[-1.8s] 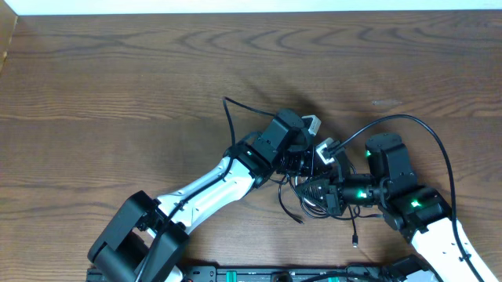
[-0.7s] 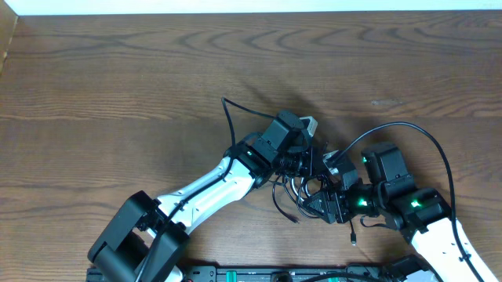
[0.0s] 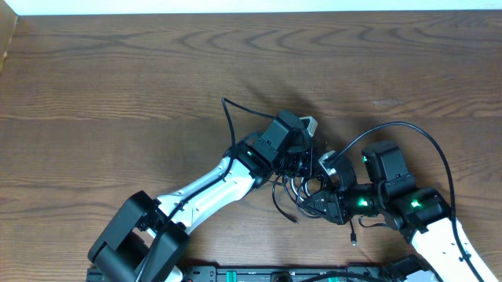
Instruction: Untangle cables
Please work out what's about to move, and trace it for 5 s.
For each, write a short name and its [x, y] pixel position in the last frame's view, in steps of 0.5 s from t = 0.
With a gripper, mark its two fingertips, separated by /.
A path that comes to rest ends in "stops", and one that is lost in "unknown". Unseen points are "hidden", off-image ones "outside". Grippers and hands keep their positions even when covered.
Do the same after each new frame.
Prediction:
robot's left gripper: [324, 164]/[326, 164] [324, 164]/[326, 164] [325, 165]/[326, 165] [322, 164]/[323, 164] [323, 166]/[324, 166] [317, 168]/[318, 168] [315, 169]/[317, 170] [315, 170]/[316, 170] [297, 155]/[298, 155] [319, 167]/[325, 168] [295, 163]/[307, 166]
robot's right gripper: [303, 204]/[307, 202] [295, 193]/[295, 193] [293, 204]/[293, 204] [299, 191]/[299, 191] [291, 196]/[291, 196] [299, 196]/[299, 196] [297, 181]/[297, 181] [288, 180]/[288, 180] [299, 199]/[300, 194] [332, 177]/[343, 175] [326, 184]/[336, 184]

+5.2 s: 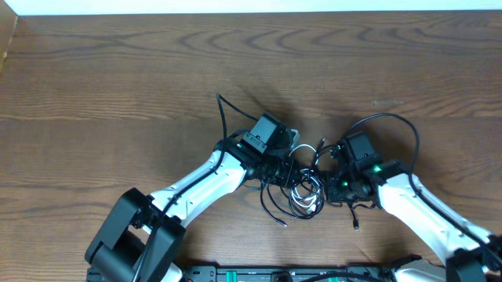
black cable: [307, 189] [307, 189] [307, 189] [307, 189] [307, 189] [307, 188] [309, 191] [327, 189] [339, 192] [338, 197] [329, 211]
white cable: [304, 184] [304, 184] [304, 184] [304, 184] [304, 184] [304, 184] [305, 188] [322, 184] [335, 188] [334, 195] [324, 211]
robot's left gripper: [289, 176]/[301, 179] [279, 166]/[291, 168] [259, 154]/[273, 155] [237, 164]/[265, 164] [234, 164]/[267, 164] [234, 164]/[267, 164] [234, 164]/[267, 164] [234, 164]/[267, 164] [234, 164]/[267, 164] [238, 158]/[271, 159] [263, 169]/[288, 172]
robot's right gripper: [326, 191]/[331, 191] [328, 194]/[328, 194] [322, 174]/[338, 172] [317, 166]/[334, 172] [320, 166]/[328, 175] [321, 173]/[326, 179] [324, 173]/[324, 173] [344, 151]/[344, 151] [364, 146]/[364, 146] [346, 158]/[346, 158] [332, 181]/[332, 181]

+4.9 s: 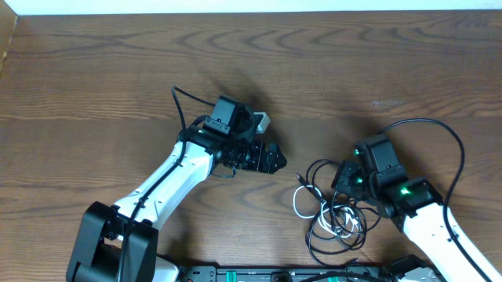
black cable: [336, 214] [311, 203] [307, 177] [307, 172] [304, 169] [300, 166] stops
white cable: [331, 215] [306, 201] [306, 178] [306, 174] [304, 171] stops
robot's left gripper: [259, 161]/[286, 164] [267, 176]/[290, 179] [267, 180]/[288, 186] [271, 181]/[293, 186] [280, 186]/[283, 187] [273, 180]/[274, 181] stops
robot's right gripper: [337, 178]/[337, 178] [302, 142]/[302, 142] [311, 123]/[311, 123] [313, 123]/[313, 123] [313, 124]/[313, 124] [315, 118]/[315, 118] [329, 109]/[329, 109] [325, 134]/[327, 134] [304, 154]/[320, 151] [305, 168]/[319, 163] [302, 174]/[318, 181]

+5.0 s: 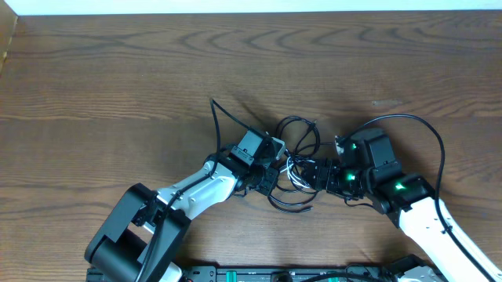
robot's right gripper: [302, 174]/[318, 181] [294, 157]/[303, 165] [294, 155]/[301, 161] [298, 147]/[298, 147] [313, 138]/[313, 138] [341, 142]/[341, 142] [345, 169]/[349, 172] [331, 174]/[345, 184] [321, 167]/[333, 178] [315, 167]/[321, 176] [320, 169]/[320, 169]

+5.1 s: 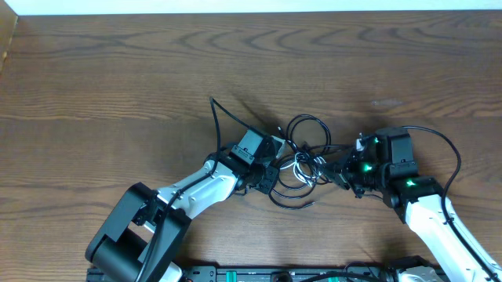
black cable: [304, 162] [300, 158] [305, 158] [306, 158] [303, 156] [300, 154] [297, 154] [299, 157] [305, 170] stops
white cable: [304, 168] [300, 164] [302, 164] [302, 164] [296, 161] [290, 157] [292, 158] [295, 162] [300, 175] stops
robot's left gripper: [272, 177]/[274, 178] [272, 177]/[273, 178] [272, 177]/[273, 178] [272, 177]/[273, 177] [276, 160]/[278, 161] [259, 176]/[274, 185] [267, 155]/[284, 159] [291, 162]/[292, 162] [288, 186]/[290, 189] [290, 166]/[305, 182] [292, 161]/[299, 166]
robot's right gripper: [319, 165]/[319, 165] [312, 147]/[312, 147] [331, 151]/[331, 151] [353, 147]/[353, 147] [356, 138]/[369, 144] [350, 138]/[364, 145] [353, 142]/[374, 149] [356, 150]/[372, 154] [349, 163]/[357, 167] [336, 161]/[343, 169] [335, 155]/[343, 164]

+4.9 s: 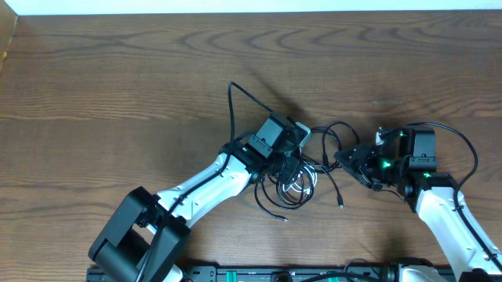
black cable: [307, 172] [311, 177] [311, 181] [311, 185] [311, 187] [311, 187] [311, 188] [311, 189] [311, 190] [310, 192] [310, 196]
white cable: [298, 176] [305, 183] [308, 188] [310, 192] stops
robot's left gripper: [291, 159]/[302, 167] [301, 171]/[304, 175] [311, 182]/[313, 187] [310, 174]/[314, 181] [310, 176]/[312, 177] [310, 177]/[311, 178] [306, 178]/[310, 182] [308, 179]/[309, 180] [306, 179]/[309, 183] [305, 183]/[306, 184] [304, 180]/[305, 180]
robot's right gripper: [335, 155]/[343, 164] [331, 164]/[335, 170] [327, 167]/[331, 172] [319, 169]/[324, 175] [320, 168]/[324, 176] [318, 168]/[323, 176] [312, 171]/[316, 178] [312, 170]/[317, 178] [313, 170]/[317, 178] [314, 169]/[315, 173] [325, 158]/[329, 164]

